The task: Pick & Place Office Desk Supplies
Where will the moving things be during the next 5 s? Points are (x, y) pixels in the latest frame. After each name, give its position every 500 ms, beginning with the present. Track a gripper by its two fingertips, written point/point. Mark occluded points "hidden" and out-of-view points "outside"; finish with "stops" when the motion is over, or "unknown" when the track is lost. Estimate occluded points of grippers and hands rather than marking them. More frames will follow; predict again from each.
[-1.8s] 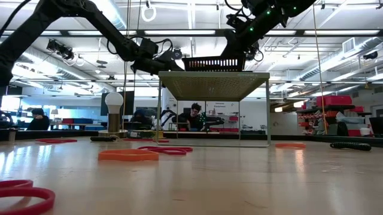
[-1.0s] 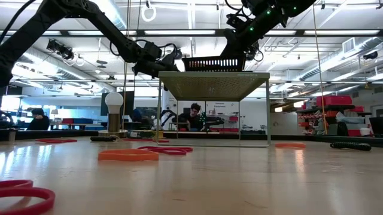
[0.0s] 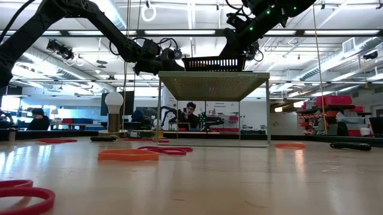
robot's left gripper: (190, 71)/(190, 70) (188, 62)/(188, 62) (189, 62)/(188, 61) (189, 63)/(187, 60) (190, 64)/(188, 61) (189, 62)/(186, 56) (186, 66)/(185, 61) (192, 71)/(191, 70) (189, 77)/(189, 76) (188, 72)/(188, 71) (187, 71)/(187, 71)

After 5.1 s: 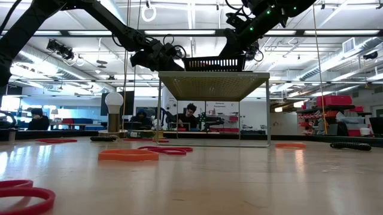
black plastic basket: (214, 66) (214, 66) (214, 66) (214, 66) (214, 66) (214, 66) (208, 63) (200, 59) (198, 60) (199, 63) (199, 64)
robot's left gripper: (187, 71)/(187, 71) (194, 75)/(194, 75) (190, 73)/(190, 73) (180, 62)/(180, 62) (176, 66)/(176, 66) (169, 63)/(169, 63) (184, 55)/(184, 55) (179, 68)/(179, 67) (177, 58)/(178, 58) (186, 37)/(188, 34) (212, 56)/(220, 53)
robot's right gripper: (218, 58)/(219, 58) (218, 58)/(219, 58) (217, 57)/(219, 58) (224, 52)/(224, 52) (247, 51)/(247, 51) (263, 62)/(263, 62) (274, 71)/(274, 71) (275, 69)/(275, 70) (275, 68)/(275, 68) (275, 62)/(275, 62) (275, 62)/(275, 62)

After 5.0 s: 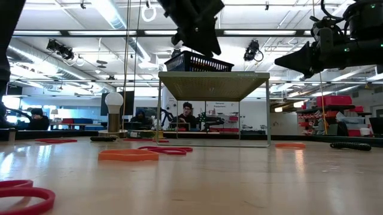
black plastic basket: (199, 64) (199, 64) (201, 60) (206, 60) (210, 63) stops
robot's left gripper: (212, 56)/(220, 53) (209, 63)/(212, 63) (207, 59)/(208, 59) (208, 58)/(208, 58) (211, 61)/(211, 60) (202, 48)/(203, 45) (189, 35)/(191, 29) (175, 44)/(177, 39) (175, 40)/(176, 35) stops
robot's right gripper: (275, 62)/(275, 62) (275, 62)/(275, 62) (275, 62)/(275, 62) (275, 61)/(274, 61) (275, 61)/(274, 61) (274, 70)/(274, 71) (255, 84)/(255, 85) (244, 81)/(244, 81) (257, 83)/(257, 83) (248, 82)/(249, 82) (249, 79)/(250, 79)

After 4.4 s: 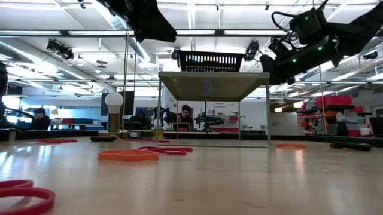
robot's left gripper: (176, 40)/(177, 35) (176, 40)/(177, 35) (175, 37)/(175, 30) (140, 56)/(140, 55) (52, 117)/(49, 115) outside outside outside outside outside outside
robot's right gripper: (251, 84)/(251, 84) (247, 80)/(247, 80) (263, 67)/(263, 67) (273, 55)/(273, 55) (275, 50)/(274, 51) (275, 51)/(275, 52) (274, 55)/(274, 56) (273, 52)/(273, 53) stops

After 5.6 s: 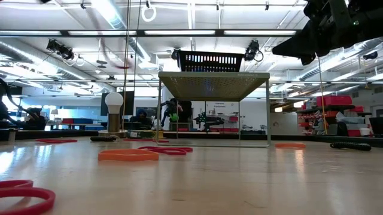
red rubber band: (108, 42) (171, 19) (219, 11) (237, 13) (240, 15) (243, 16) hidden hidden hidden hidden hidden
robot's left gripper: outside outside outside outside outside outside outside (150, 20)/(149, 14) (150, 21)/(149, 15) (150, 22)/(149, 16) (150, 26)/(150, 21)
robot's right gripper: (273, 51)/(272, 51) (272, 51)/(272, 52) (265, 6)/(261, 19) outside outside outside (222, 21)/(222, 21) (218, 63)/(218, 63) (217, 72)/(220, 73) (221, 54)/(229, 56) (239, 43)/(240, 44)

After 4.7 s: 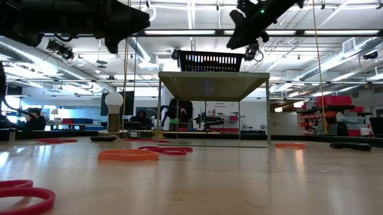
orange rubber band: (290, 146) (290, 146) (290, 146) (290, 146) (290, 146) (290, 146) (290, 146) (294, 144) (310, 142) (314, 149) (315, 154)
robot's left gripper: (150, 23)/(150, 17) (151, 29)/(150, 24) stops
robot's right gripper: (227, 47)/(231, 48) (250, 45)/(250, 46) (288, 75)/(288, 75) (318, 97)/(319, 98) (306, 126)/(315, 130) (295, 133)/(303, 136) (295, 146)/(302, 146) (305, 144)/(305, 144) (309, 123)/(309, 123) (302, 133)/(304, 137) (330, 145)/(320, 146)

